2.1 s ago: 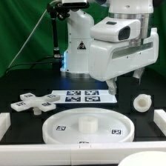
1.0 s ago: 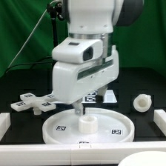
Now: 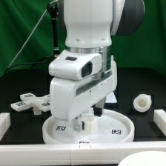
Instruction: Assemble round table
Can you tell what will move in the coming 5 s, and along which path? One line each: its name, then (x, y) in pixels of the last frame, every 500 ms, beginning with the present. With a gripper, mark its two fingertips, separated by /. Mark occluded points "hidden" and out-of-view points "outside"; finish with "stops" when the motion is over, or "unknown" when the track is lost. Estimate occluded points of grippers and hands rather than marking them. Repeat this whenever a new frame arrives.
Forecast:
white round tabletop: (88, 129) (86, 129) (87, 129) (102, 128) (115, 128) (118, 128) stops
gripper: (81, 130)/(96, 117) (83, 131)/(93, 122) (84, 130)/(93, 122) (100, 130)/(109, 122) (112, 129)/(121, 121) (114, 130)/(123, 121) (111, 129)/(124, 117) (112, 94)/(130, 89) (114, 94)/(134, 89) (118, 93)/(145, 91) (120, 94)/(146, 94)

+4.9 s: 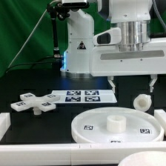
white cylindrical table leg: (142, 103) (142, 103) (142, 103) (142, 103) (142, 103) (141, 102) (142, 102) (141, 102) (140, 103) (132, 84) (132, 84)
gripper: (120, 93)/(147, 92) (125, 97)/(149, 99) (126, 97)/(152, 99) (123, 98)/(149, 100) (126, 98)/(151, 100) (125, 100)/(150, 102) (131, 101)/(157, 103) (129, 103)/(153, 107) (133, 105)/(149, 107) (125, 90)/(142, 91) (125, 85)/(142, 85)

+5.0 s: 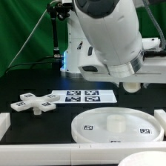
white round tabletop: (117, 128) (117, 128) (117, 128) (117, 128) (117, 128) (117, 128) (117, 128) (117, 128) (117, 128) (116, 127) (110, 128)
white cylindrical table leg: (132, 84) (134, 74) (127, 73) (125, 78) (123, 83) (122, 87) (117, 92) (116, 96) (119, 98) (116, 103) (110, 104)
gripper: (125, 85)/(142, 85) (124, 75)/(143, 73) (117, 73)/(137, 70) (118, 70)/(139, 66) (110, 69)/(131, 67) (114, 75)/(134, 73) (109, 80)/(129, 79) (107, 86)/(126, 85) (110, 87)/(129, 86) (108, 92)/(127, 91) (101, 93)/(121, 92)

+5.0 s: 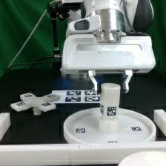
white round tabletop: (110, 128) (110, 128) (110, 128) (110, 128) (110, 128) (110, 128) (110, 128) (113, 128) (116, 128) (118, 128) (118, 128)
white cylindrical table leg: (110, 104) (109, 104) (108, 104) (108, 104) (108, 104) (108, 104) (107, 104) (109, 104) (112, 104) (115, 104) (118, 105)
gripper: (101, 93)/(121, 92) (95, 84)/(125, 83) (96, 75)/(126, 73) (92, 83)/(122, 80) (97, 89)/(126, 83) (93, 92)/(123, 86) (98, 94)/(116, 90) (101, 93)/(120, 91) (102, 93)/(120, 93) (105, 92)/(118, 94) (116, 90)/(120, 95)

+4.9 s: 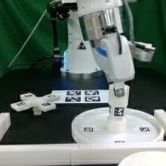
gripper: (114, 90)/(120, 95) (119, 90)/(118, 96) (116, 89)/(123, 96) (111, 91)/(129, 95) (107, 93)/(135, 93) (104, 95)/(135, 91) (106, 97)/(135, 90) (110, 100)/(129, 91) (116, 100)/(125, 91) (122, 102)/(119, 93) (121, 101)/(117, 95)

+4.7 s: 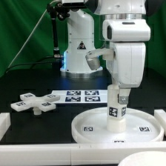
gripper: (123, 102)/(117, 94) (121, 101)/(117, 96) (117, 102)/(118, 95) (111, 102)/(122, 96) (110, 101)/(126, 97) (107, 100)/(126, 99) (108, 100)/(126, 101) (111, 99)/(123, 102) (119, 97)/(123, 103) (122, 97)/(122, 104) (118, 96)/(129, 103)

